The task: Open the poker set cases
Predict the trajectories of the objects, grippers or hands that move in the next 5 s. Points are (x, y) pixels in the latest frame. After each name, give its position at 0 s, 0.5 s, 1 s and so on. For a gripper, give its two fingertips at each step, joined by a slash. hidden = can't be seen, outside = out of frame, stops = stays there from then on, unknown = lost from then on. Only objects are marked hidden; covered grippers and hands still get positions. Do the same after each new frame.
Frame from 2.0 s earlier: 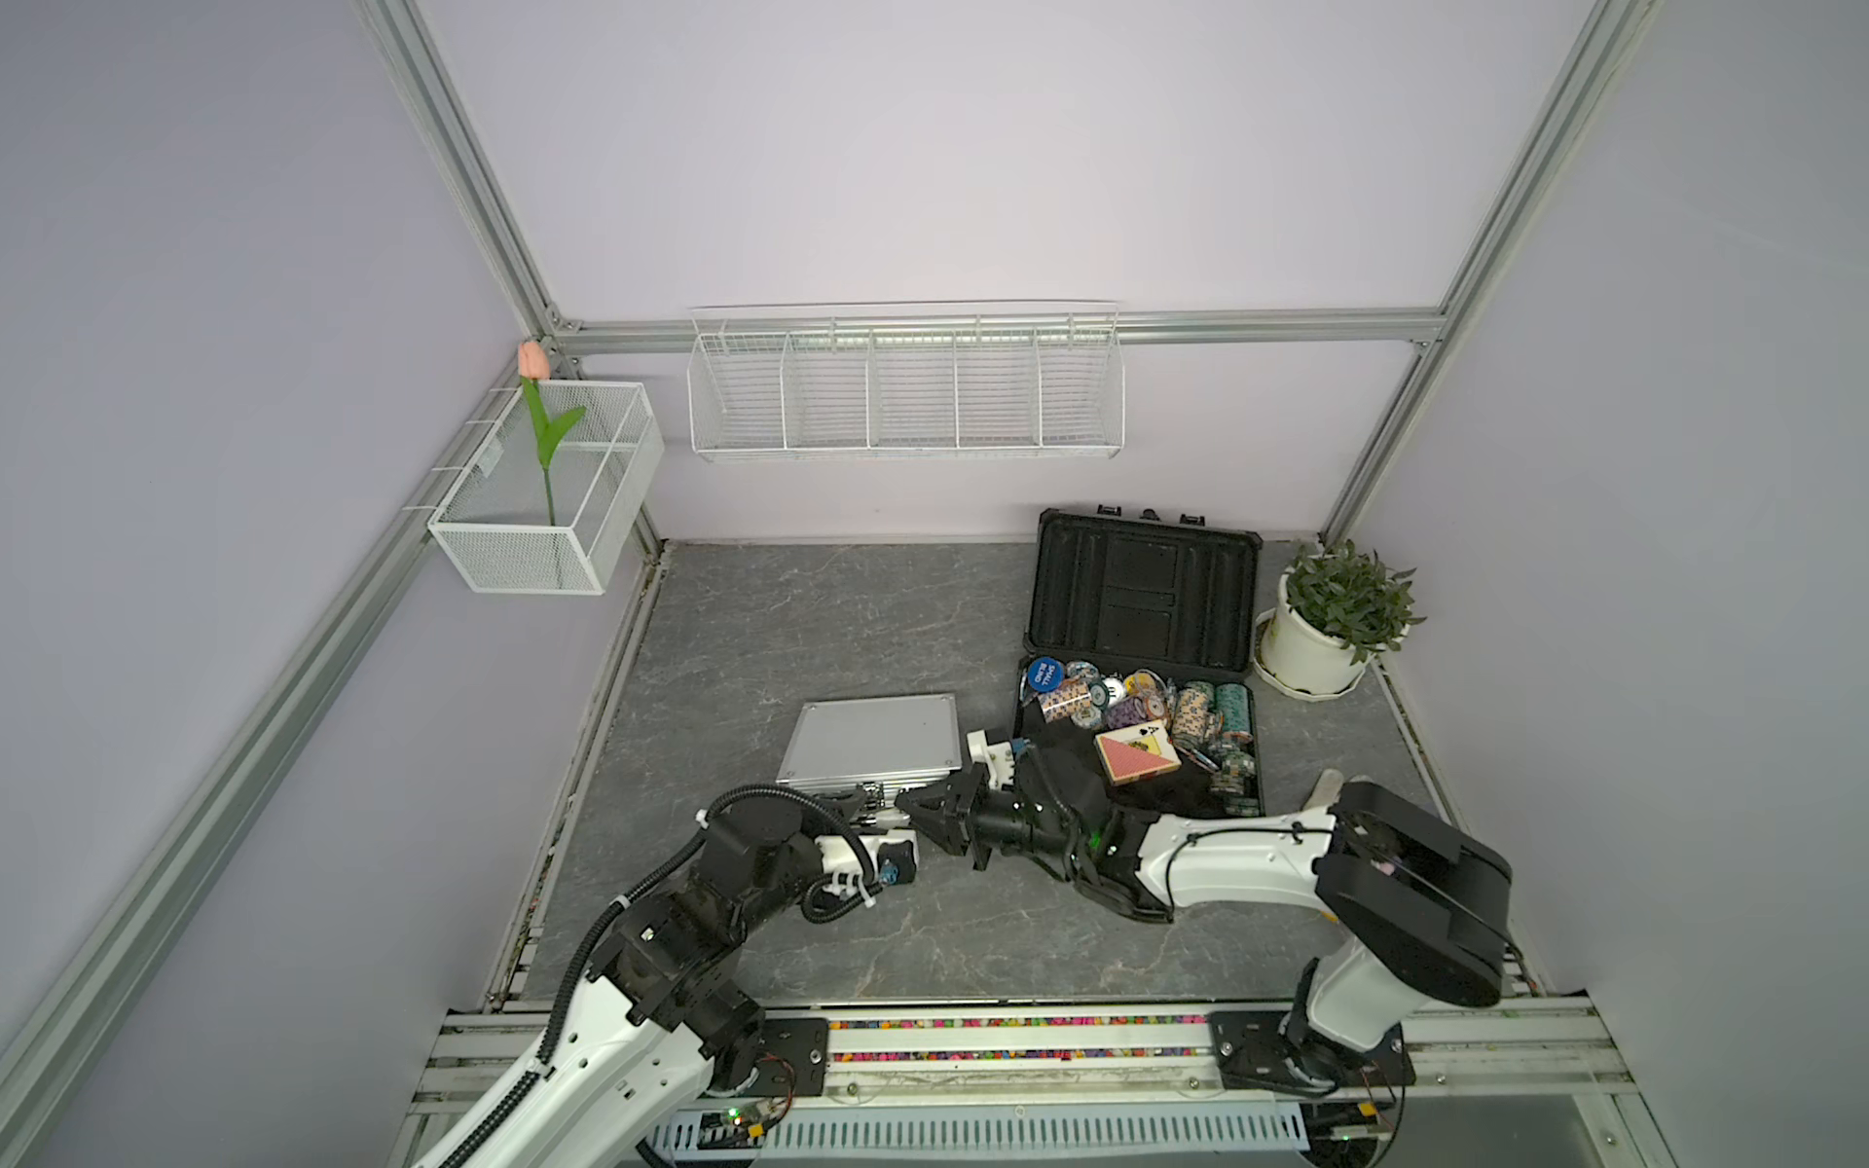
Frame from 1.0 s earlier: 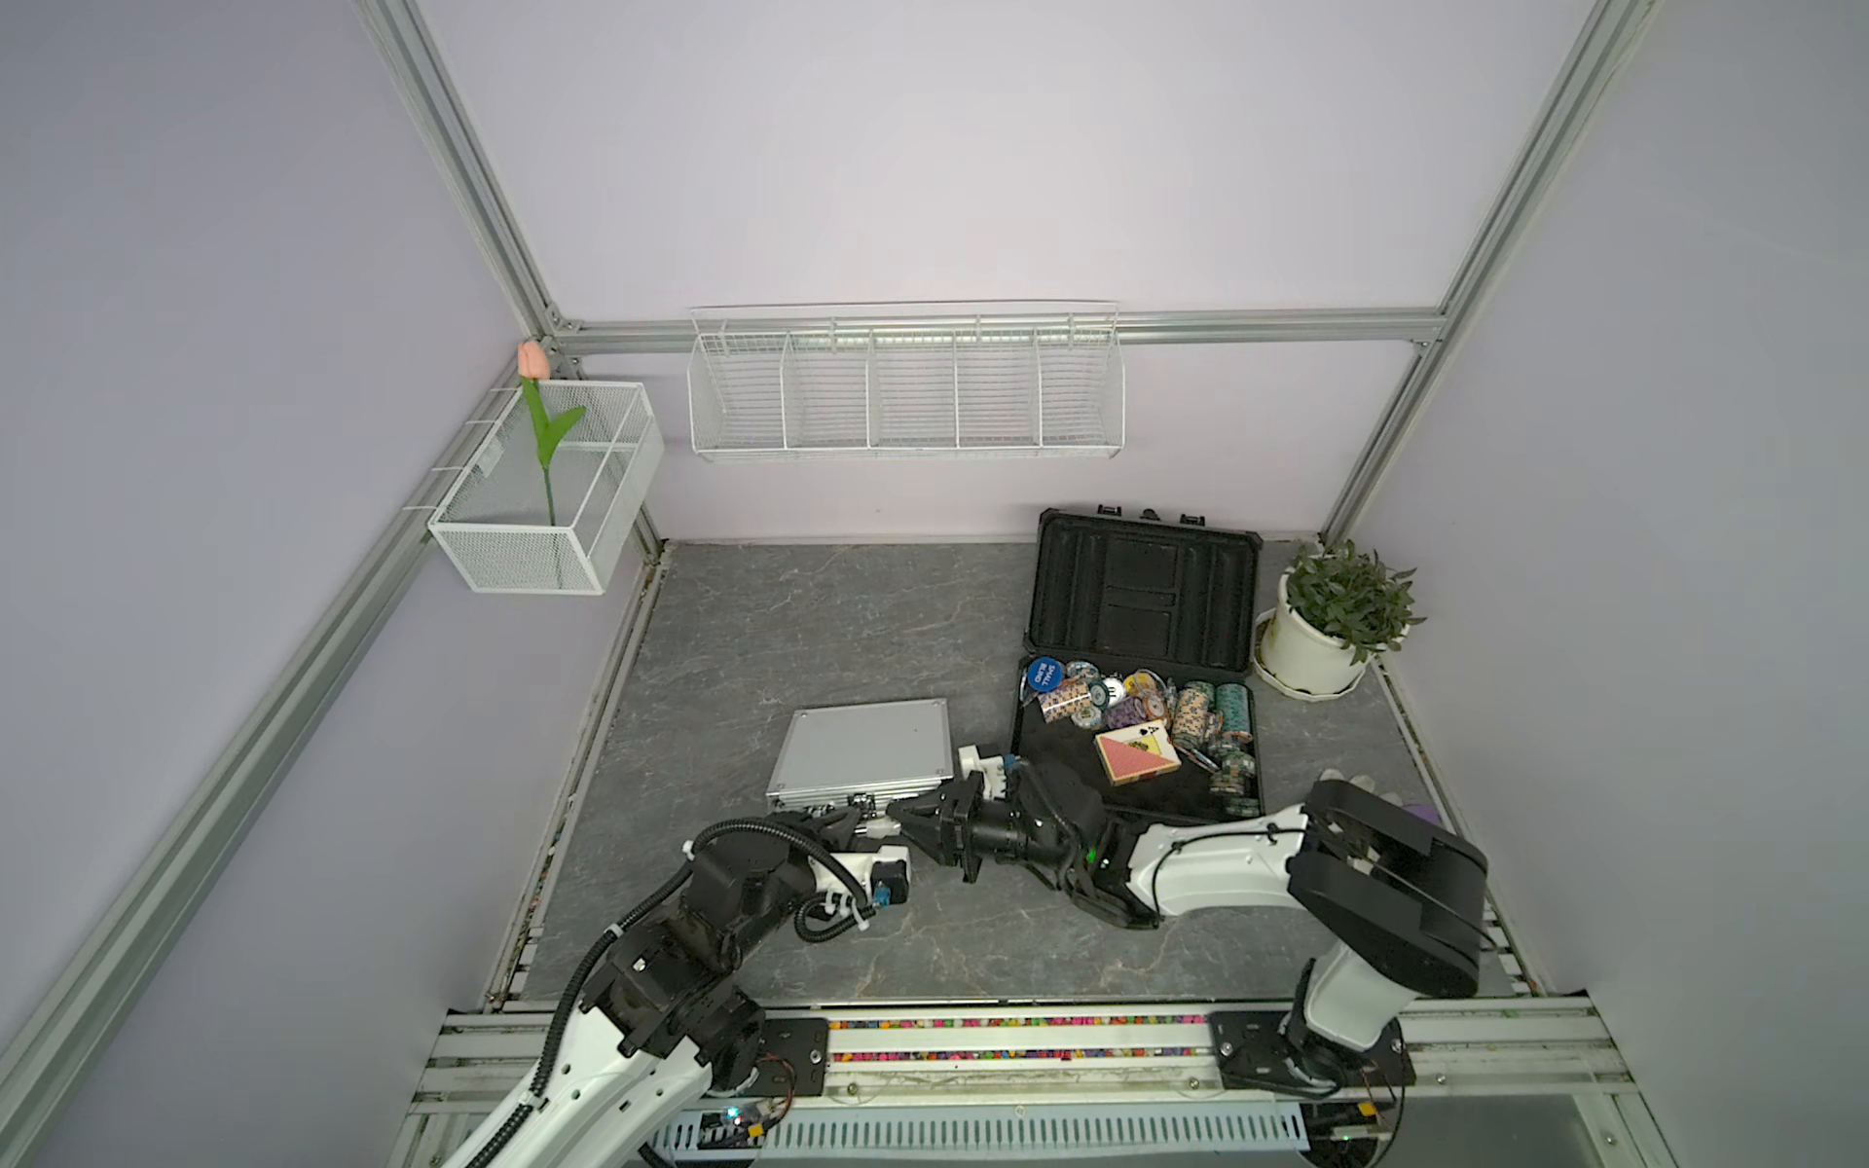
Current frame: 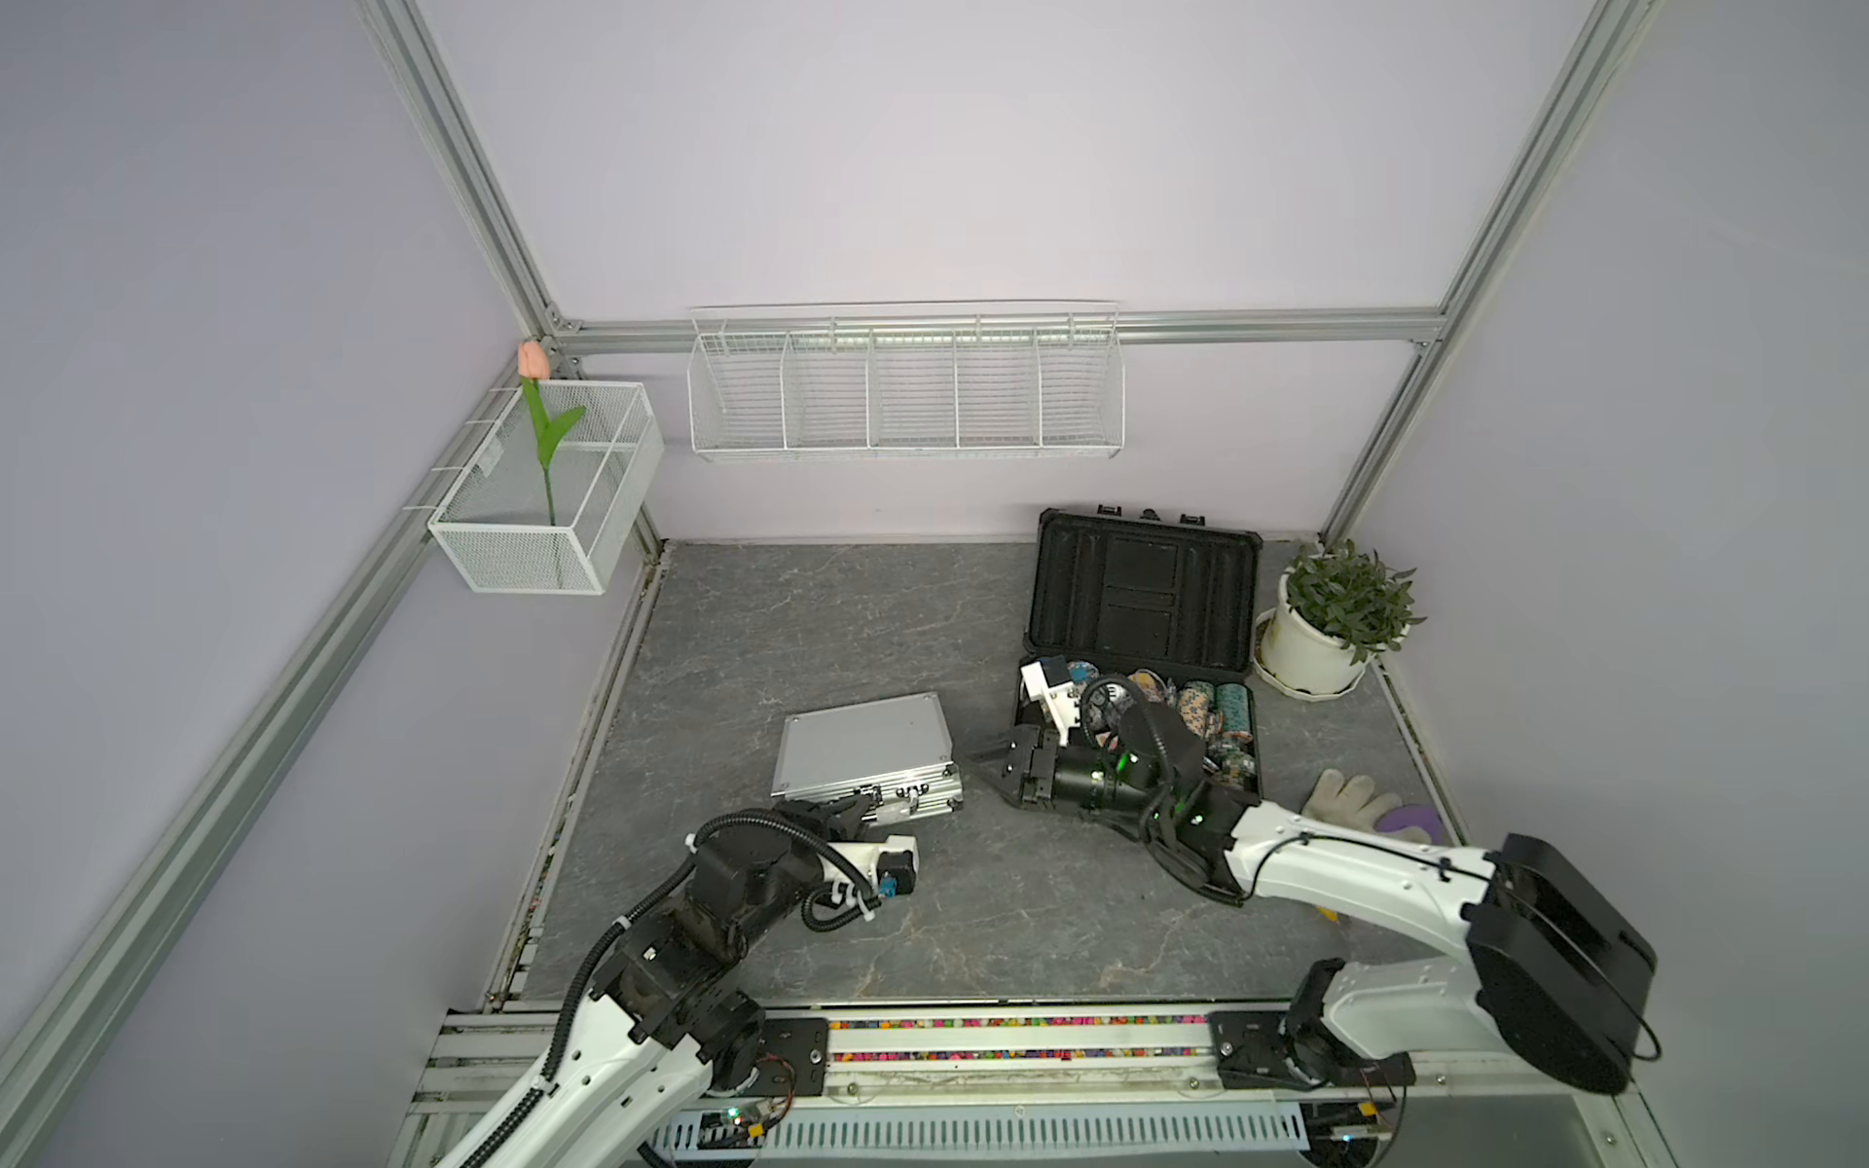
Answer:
robot's right gripper: (952, 753)/(961, 762) (979, 790)/(1001, 719) (917, 825)/(919, 742) (901, 860)/(891, 778) (885, 864)/(873, 783) (882, 860)/(871, 780) (882, 855)/(871, 787) stops

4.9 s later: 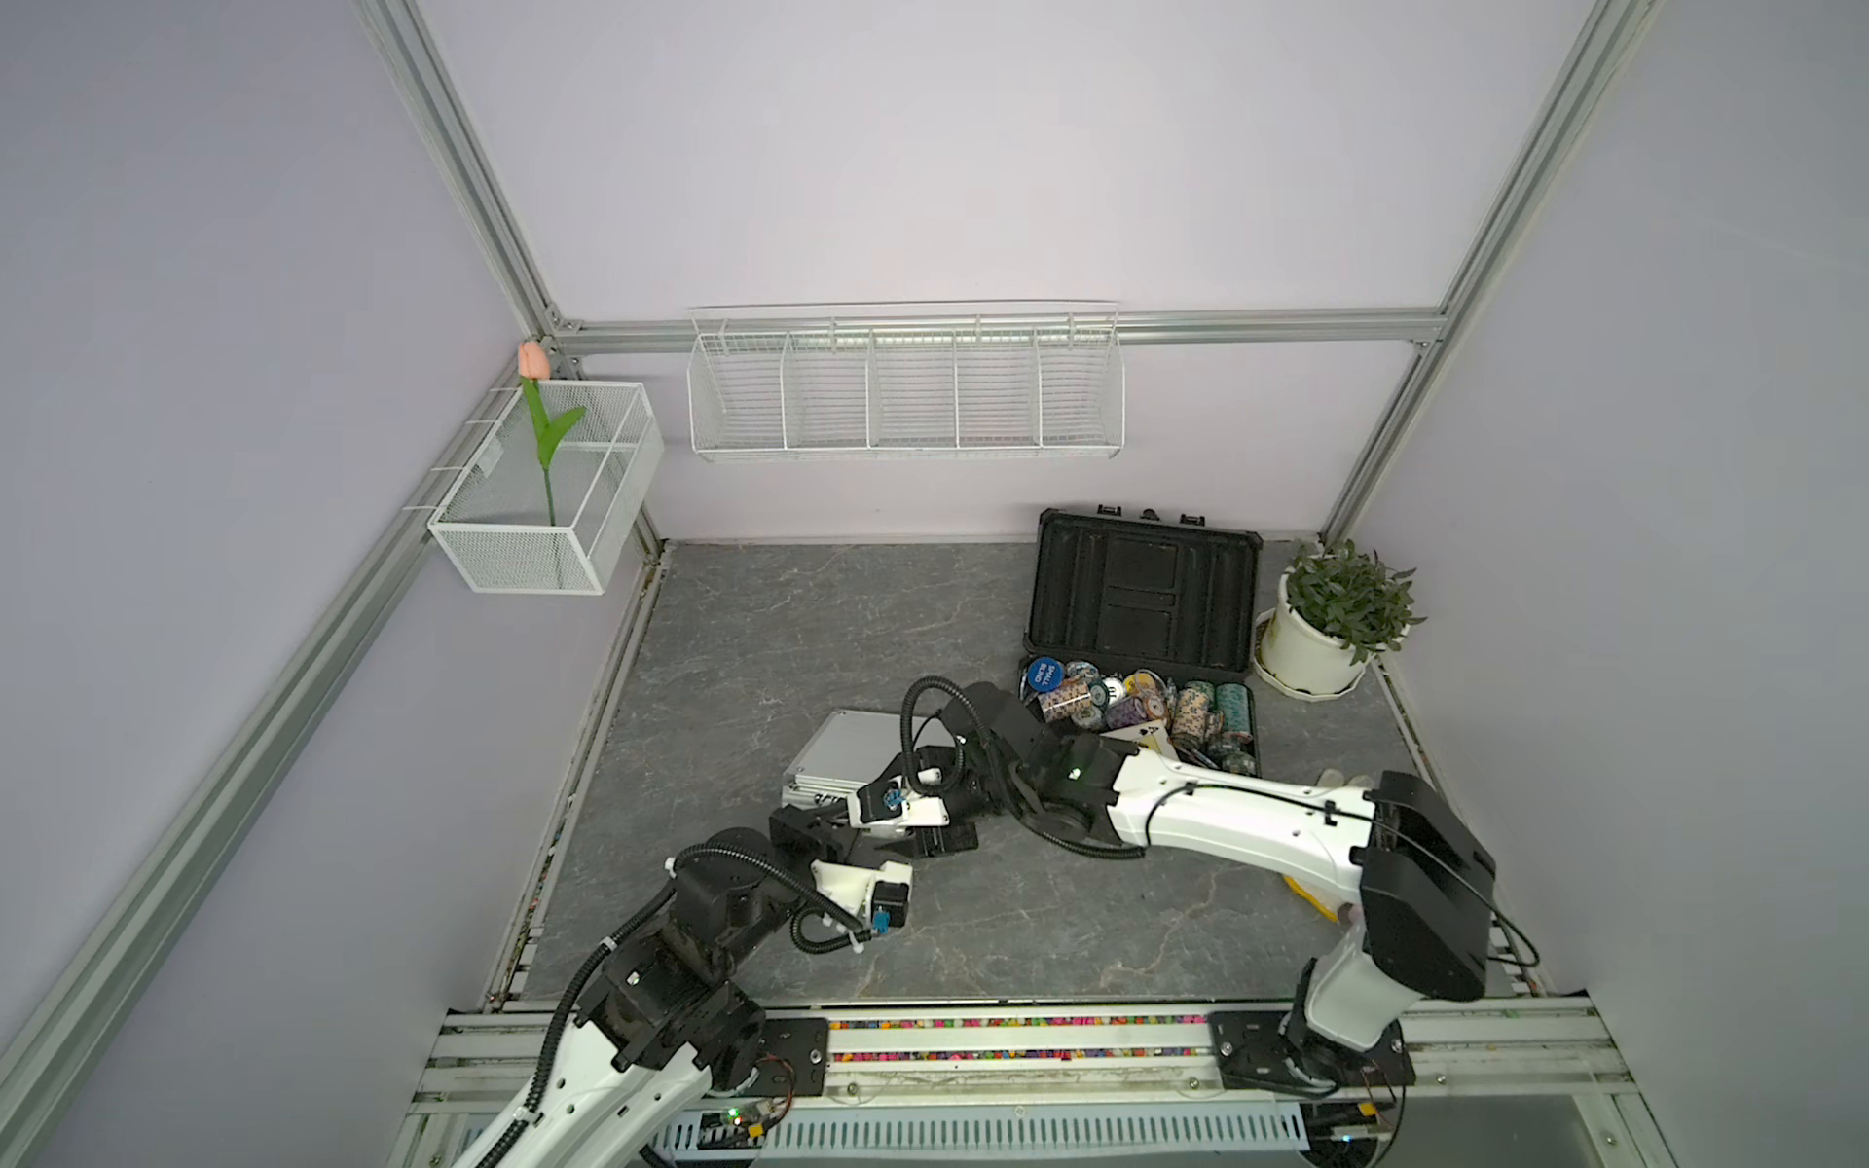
silver aluminium poker case: (882, 777) (882, 774) (879, 774) (875, 778) (879, 783) (885, 791) (892, 803) (896, 808) (897, 818) (895, 803) (887, 799)
robot's left gripper: (862, 800)/(862, 808) (861, 800)/(861, 807) (859, 798)/(859, 807) (854, 797)/(856, 805) (858, 801)/(859, 809) (858, 837)/(857, 847) (864, 857)/(863, 867) (867, 865)/(866, 876) (881, 823)/(881, 834) (880, 800)/(880, 809) (866, 792)/(867, 800)
robot's right gripper: (878, 846)/(870, 792) (876, 842)/(870, 801) (876, 839)/(871, 808) (873, 827)/(872, 816) (883, 865)/(879, 802) (907, 843)/(911, 772) (925, 856)/(932, 786) (920, 873)/(925, 803) (913, 888)/(914, 816) (899, 886)/(901, 805) (878, 874)/(883, 794)

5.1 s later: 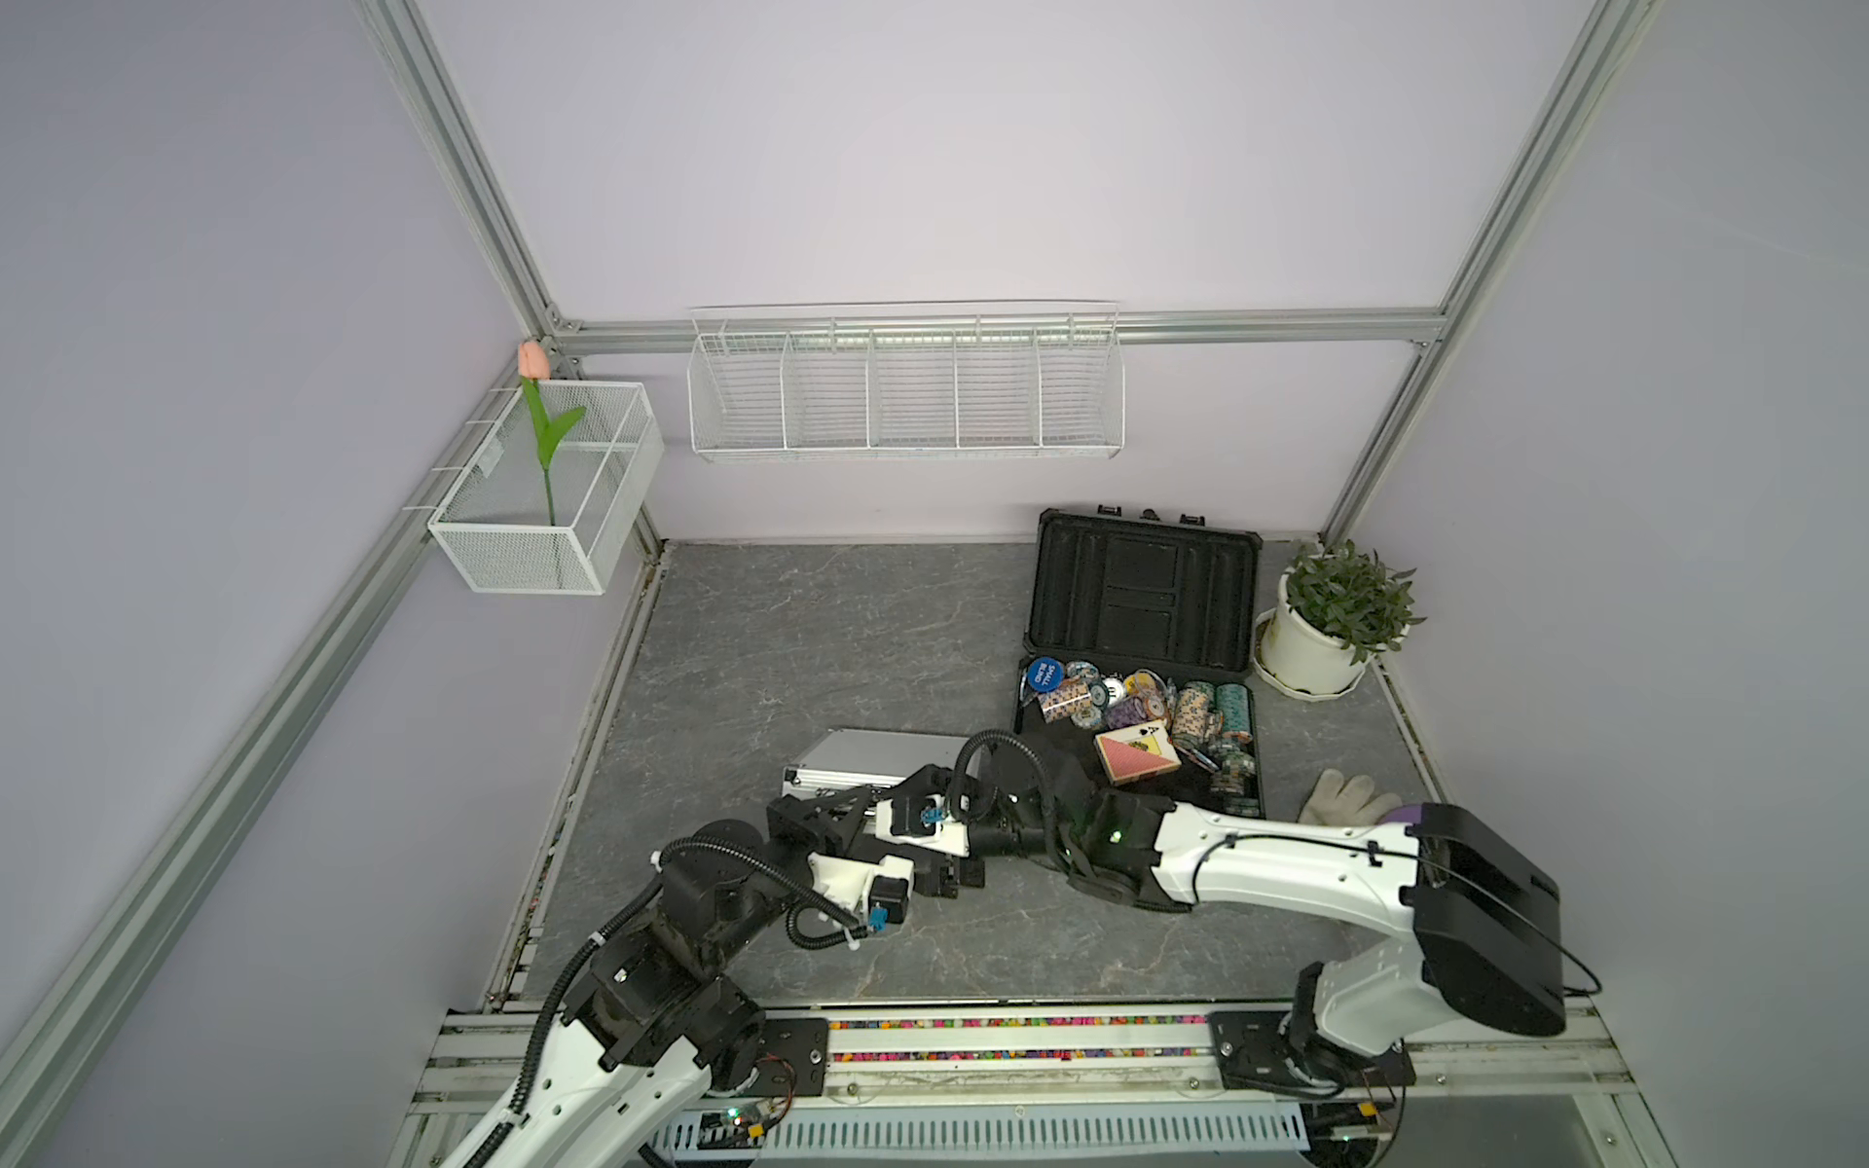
robot's left gripper: (866, 790)/(866, 798) (873, 799)/(873, 807) (861, 810)/(860, 818) (861, 774)/(860, 782) (886, 736)/(886, 745) (894, 739)/(894, 748) (889, 744)/(890, 752) (882, 753)/(883, 761) (864, 787)/(865, 796) (858, 854)/(857, 865) (863, 873)/(863, 888)
robot's right gripper: (877, 874)/(880, 798) (880, 863)/(879, 821) (892, 895)/(891, 814) (890, 873)/(890, 789) (914, 821)/(923, 735) (918, 830)/(924, 747) (907, 821)/(911, 752) (901, 821)/(901, 773) (887, 884)/(882, 813) (924, 879)/(930, 795) (927, 898)/(932, 812)

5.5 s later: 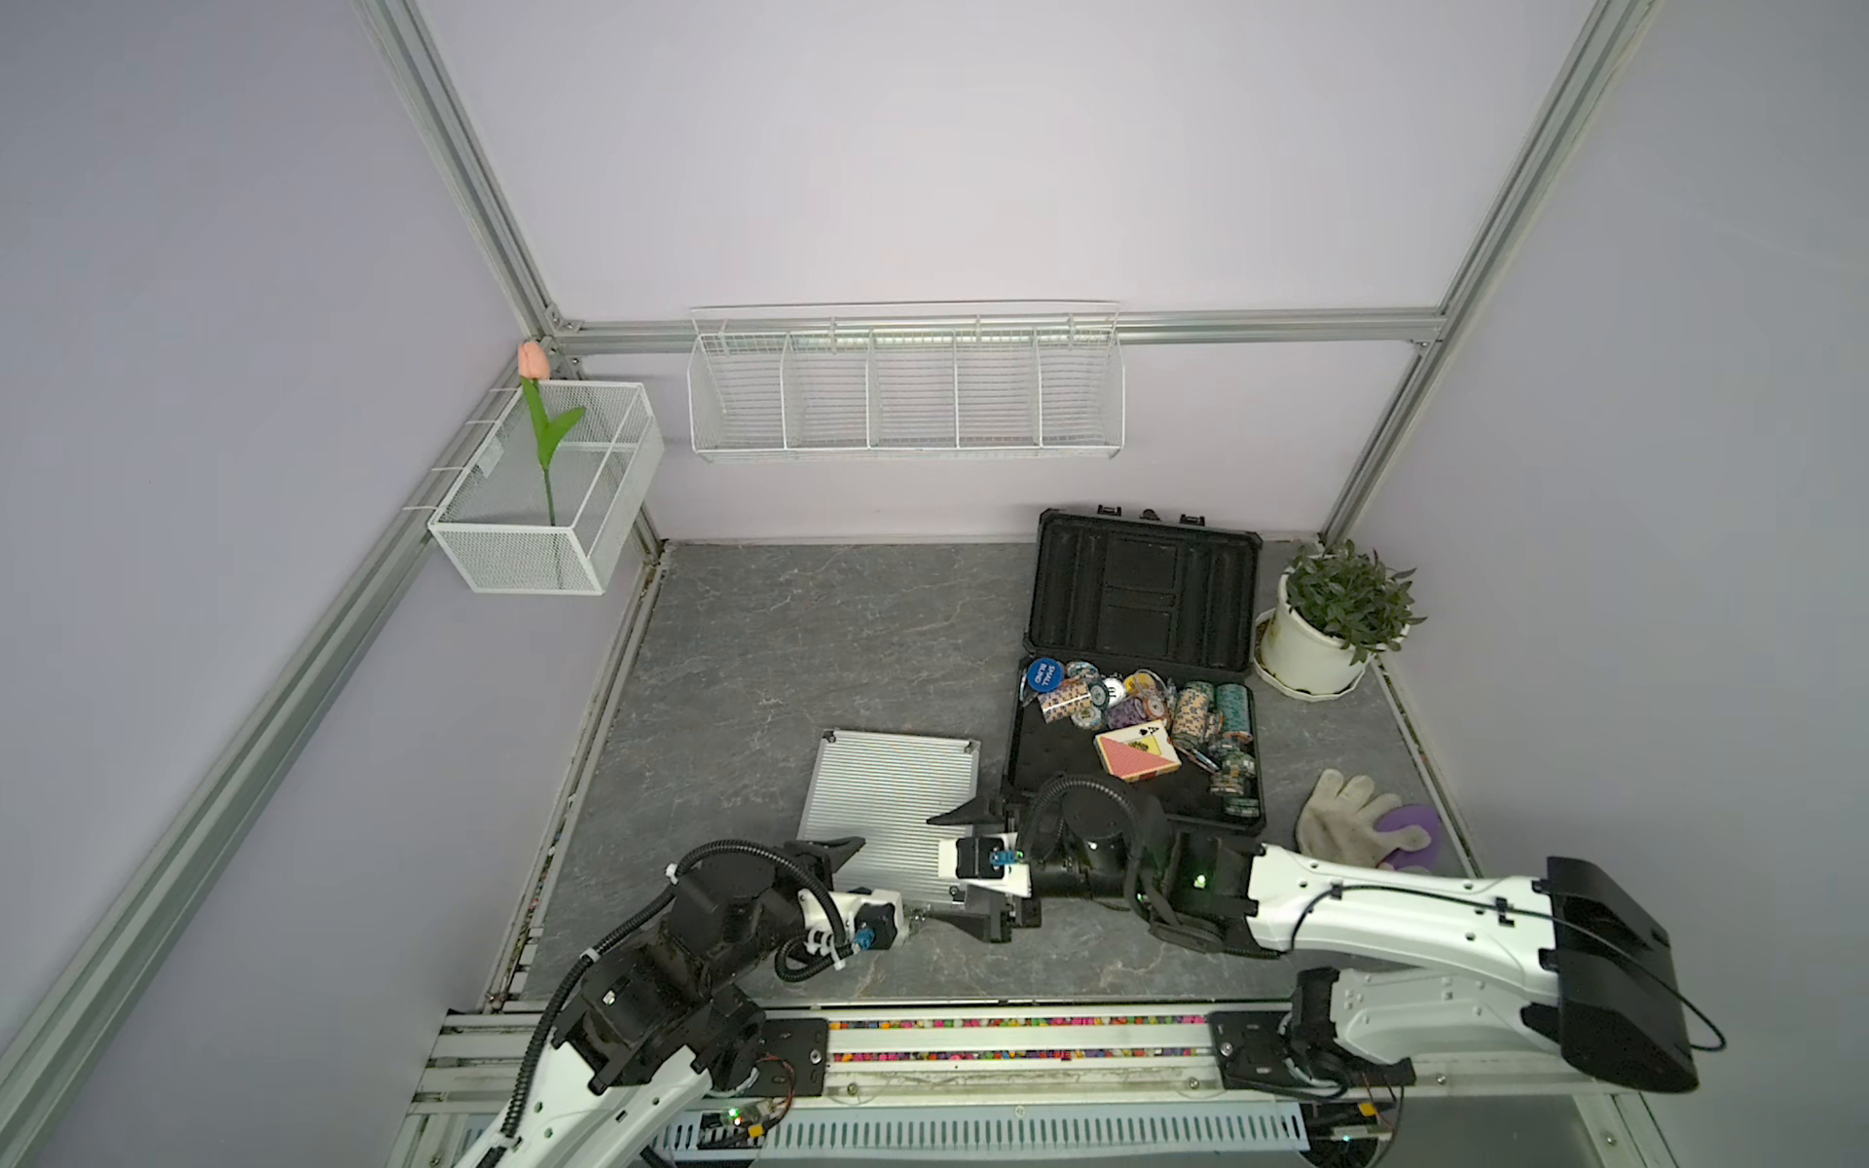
robot's left gripper: (861, 840)/(866, 888) (807, 763)/(844, 809) (710, 688)/(764, 677) (750, 806)/(789, 774) (766, 834)/(798, 799) (769, 832)/(799, 797) (766, 832)/(798, 796) (764, 839)/(796, 804) (764, 842)/(796, 805) (764, 846)/(798, 805) (782, 857)/(811, 818)
robot's right gripper: (926, 912)/(929, 825) (904, 972)/(897, 893) (879, 973)/(877, 896) (874, 974)/(872, 899) (869, 975)/(867, 915) (889, 1014)/(882, 956) (874, 990)/(872, 922) (872, 994)/(870, 931) (879, 989)/(881, 923) (904, 965)/(917, 894) (960, 863)/(996, 824)

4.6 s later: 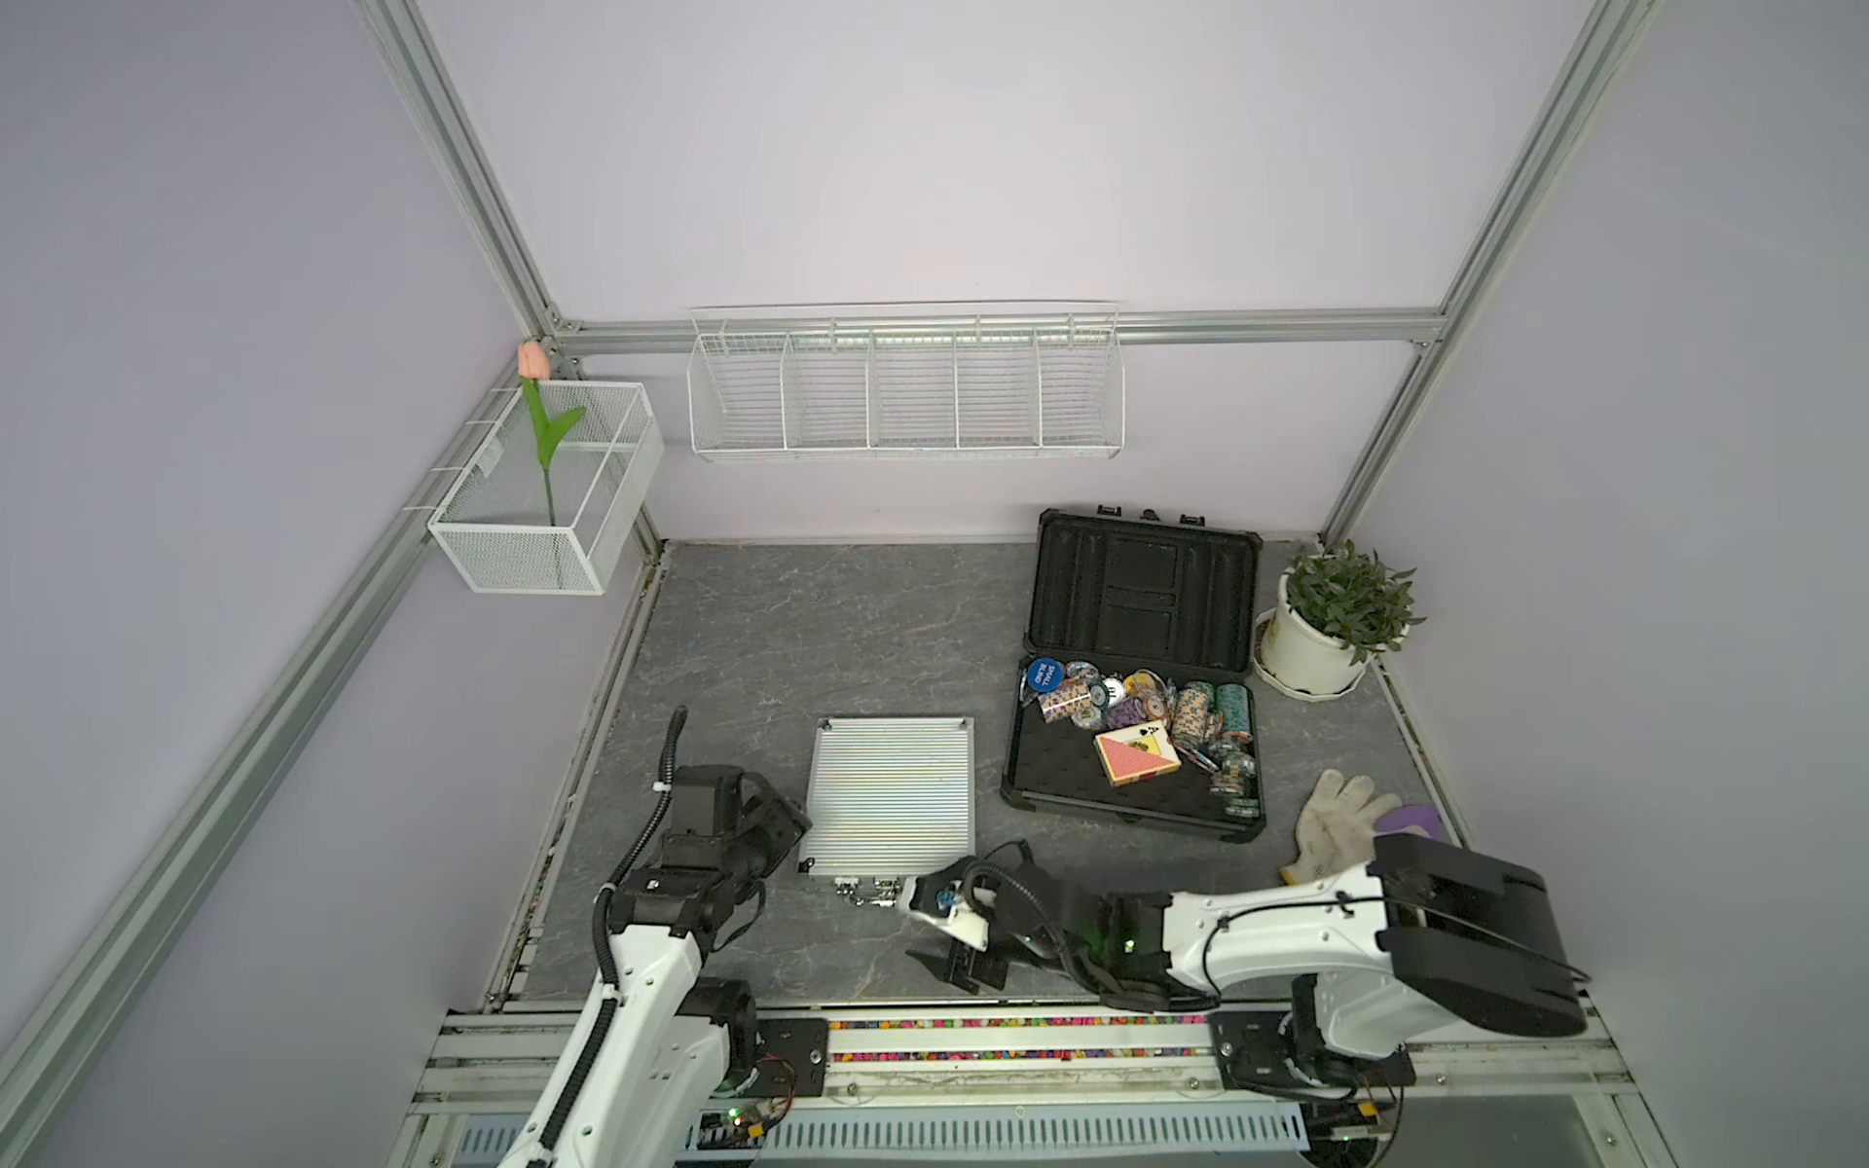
robot's left gripper: (766, 848)/(799, 806) (784, 854)/(810, 819) (797, 852)/(815, 829) (800, 857)/(818, 833) (806, 856)/(822, 834) (811, 862)/(827, 839) (812, 861)/(827, 837) (811, 856)/(826, 831) (807, 845)/(821, 820) (798, 807)/(813, 784) (800, 770)/(816, 749)
robot's right gripper: (910, 949)/(929, 879) (968, 857)/(1005, 824) (958, 860)/(987, 838) (948, 871)/(977, 851) (952, 859)/(980, 848) (956, 855)/(983, 846) (958, 852)/(984, 844) (959, 846)/(982, 839) (957, 833)/(978, 828) (960, 802)/(978, 793) (967, 762)/(985, 750)

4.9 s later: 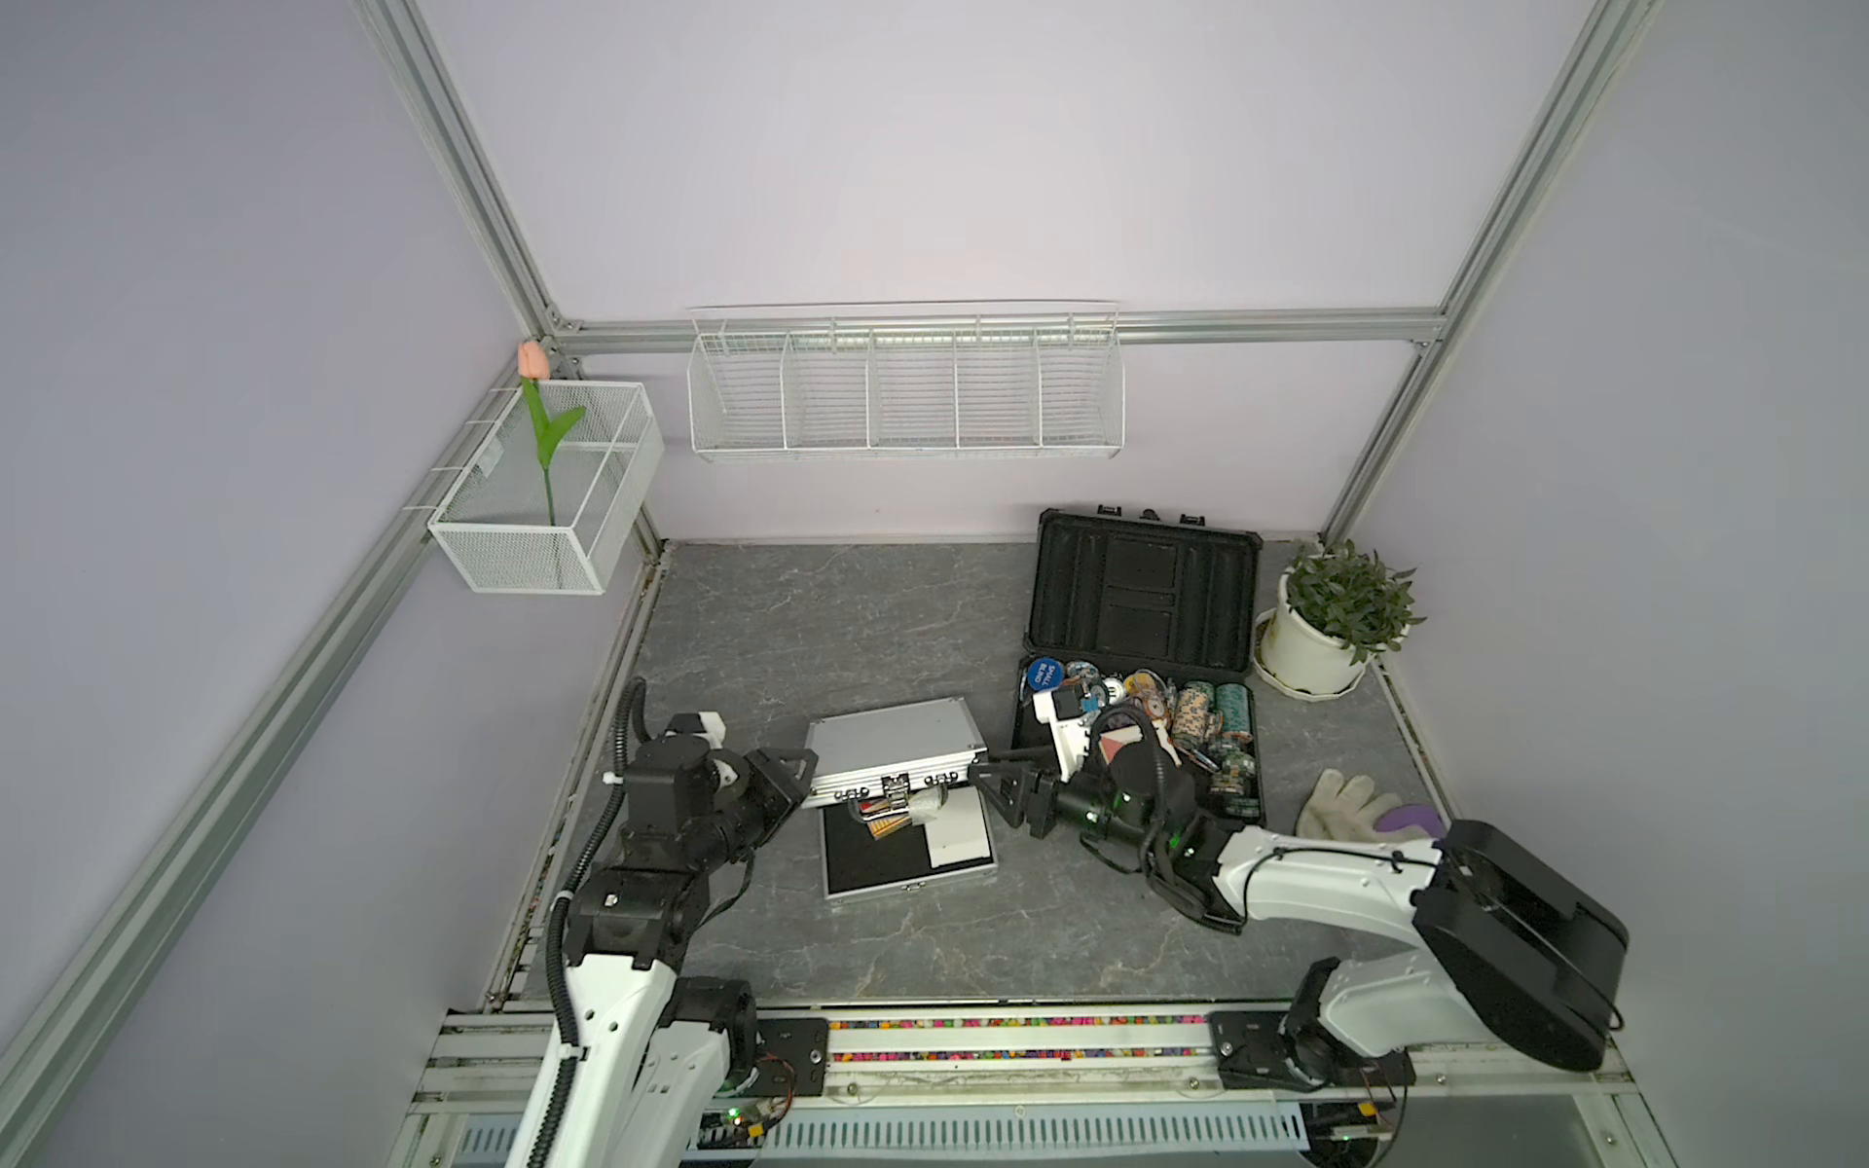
robot's left gripper: (800, 778)/(816, 757) (800, 737)/(818, 718) (807, 684)/(825, 665) (797, 628)/(820, 609) (770, 580)/(803, 560) (705, 548)/(758, 526) (626, 660)/(687, 630) (638, 730)/(690, 697) (675, 724)/(727, 702) (698, 714)/(753, 697) (688, 706)/(760, 684)
robot's right gripper: (966, 771)/(984, 760) (971, 717)/(990, 707) (976, 661)/(992, 657) (964, 625)/(981, 617) (958, 602)/(980, 576) (958, 522)/(996, 511) (1141, 666)/(1206, 658) (1254, 725)/(1323, 736) (1214, 710)/(1279, 708) (1222, 702)/(1292, 703) (1245, 698)/(1310, 708)

